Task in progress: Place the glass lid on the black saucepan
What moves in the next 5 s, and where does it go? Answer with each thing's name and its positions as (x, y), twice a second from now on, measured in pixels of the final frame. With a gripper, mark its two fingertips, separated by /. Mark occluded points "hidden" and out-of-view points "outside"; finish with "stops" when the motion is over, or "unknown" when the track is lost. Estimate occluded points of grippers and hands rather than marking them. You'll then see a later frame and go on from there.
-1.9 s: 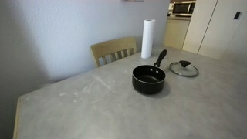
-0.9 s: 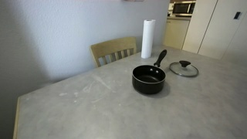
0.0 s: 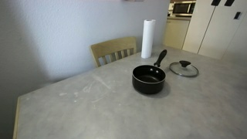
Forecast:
gripper: (226, 5)/(215, 5) (223, 8)/(214, 9) (209, 17)/(206, 20) (206, 22)/(205, 26) (200, 35)/(198, 39) (192, 49)/(189, 54) (189, 53)/(186, 58) (188, 58)/(184, 64) (187, 61)/(184, 66) (185, 63)/(183, 67) (184, 64)/(183, 66)

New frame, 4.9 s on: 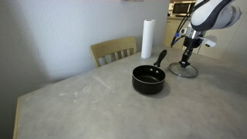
glass lid with black knob: (183, 69) (185, 61) (186, 51) (183, 41) (175, 40) (167, 45) (160, 52) (156, 63) (152, 70) (150, 71) (149, 71)
gripper: (184, 64)/(183, 66) (186, 59)/(185, 62) (187, 44)/(186, 47) (183, 34)/(183, 37) (176, 34)/(176, 36) (168, 37)/(169, 40) (159, 44)/(159, 47) (156, 56)/(157, 60) (151, 62)/(152, 65) (149, 63)/(149, 67) (148, 63)/(149, 67)

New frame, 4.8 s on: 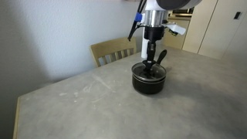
gripper: (148, 63)/(149, 67) (149, 63)/(149, 67) (149, 63)/(149, 67) (149, 64)/(150, 68) (150, 64)/(152, 69) (151, 63)/(154, 71) (152, 66)/(153, 71) (152, 66)/(153, 70) (154, 64)/(154, 67) stops

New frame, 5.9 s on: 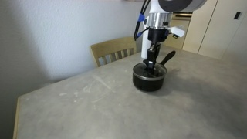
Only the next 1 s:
gripper: (153, 65)/(151, 68) (154, 63)/(150, 68) (154, 57)/(150, 63)

